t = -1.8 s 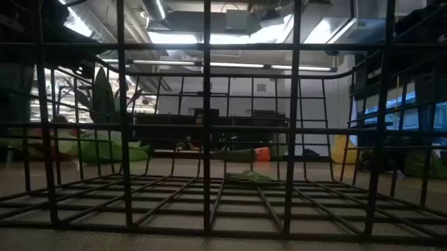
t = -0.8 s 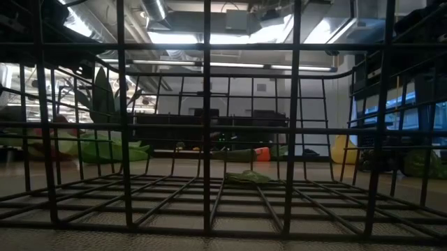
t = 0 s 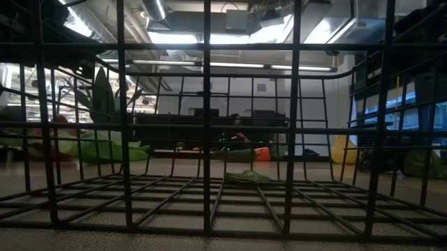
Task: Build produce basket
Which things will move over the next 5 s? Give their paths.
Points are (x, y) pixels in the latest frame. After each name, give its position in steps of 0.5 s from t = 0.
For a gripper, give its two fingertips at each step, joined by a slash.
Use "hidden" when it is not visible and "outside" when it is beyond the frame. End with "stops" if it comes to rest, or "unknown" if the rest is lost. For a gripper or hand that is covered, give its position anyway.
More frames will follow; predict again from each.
left gripper: (108, 47)/(105, 46) (108, 47)/(105, 46) (117, 43)/(113, 41) (114, 49)/(110, 46) (111, 54)/(107, 52) (108, 60)/(103, 57) (107, 71)/(110, 69) (107, 83)/(116, 81) (105, 97)/(122, 96) (101, 120)/(126, 120) (104, 132)/(130, 132)

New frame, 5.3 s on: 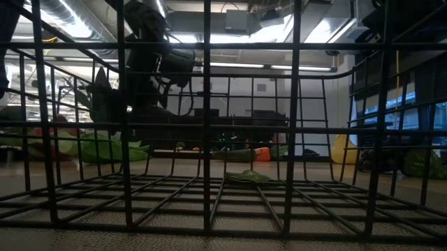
green lettuce: (112, 149) (112, 149) (109, 149) (113, 127) (152, 70) (182, 21) hidden hidden hidden (334, 73) (325, 84)
left gripper: (106, 138)/(130, 138) (110, 144)/(127, 144) (116, 144)/(124, 144) (124, 123)/(131, 123) (157, 59)/(163, 60) (180, 7)/(187, 10) outside outside outside (344, 27)/(337, 29) (335, 41)/(330, 42)

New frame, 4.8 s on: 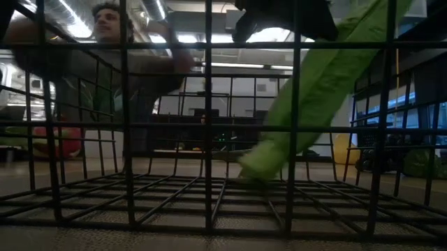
green lettuce: (324, 84) (325, 85) (324, 85) (317, 88) stops
black wire basket: (226, 129) (237, 130) stops
left gripper: (335, 40)/(330, 42) (335, 42)/(330, 43) (338, 29)/(318, 36) outside outside outside outside outside outside outside outside

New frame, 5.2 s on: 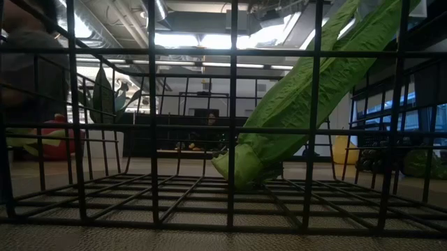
yellow starfruit: hidden hidden hidden hidden hidden (191, 8) (183, 38) (187, 75) (191, 112) (185, 137) (187, 143)
left gripper: outside outside outside outside outside outside outside outside (203, 92)/(200, 96) (201, 97)/(196, 101) (193, 60)/(198, 56)

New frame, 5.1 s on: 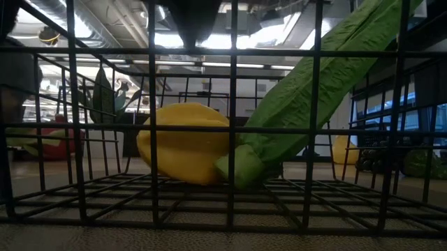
left gripper: (191, 50)/(198, 45) (180, 14)/(194, 8) (173, 20)/(186, 17) (137, 47)/(150, 46) (78, 79)/(94, 81) (56, 96)/(75, 100) (52, 109)/(66, 115) (54, 112)/(66, 117) (55, 114)/(66, 119) (59, 121)/(68, 124) (63, 128)/(71, 130)

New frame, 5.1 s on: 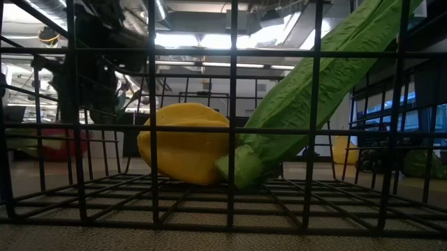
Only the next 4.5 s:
yellow starfruit: (189, 144) (189, 144) (189, 144) (189, 144) (189, 144) (189, 144) (189, 144) (183, 144) (175, 144) hidden
pink dragon fruit: (54, 140) (92, 116) (110, 64) (157, 12) (193, 0) (198, 15) (192, 39) (182, 60) (164, 79) (162, 101)
left gripper: (64, 130)/(71, 131) (91, 103)/(97, 104) (109, 46)/(114, 50) outside outside outside outside outside outside outside

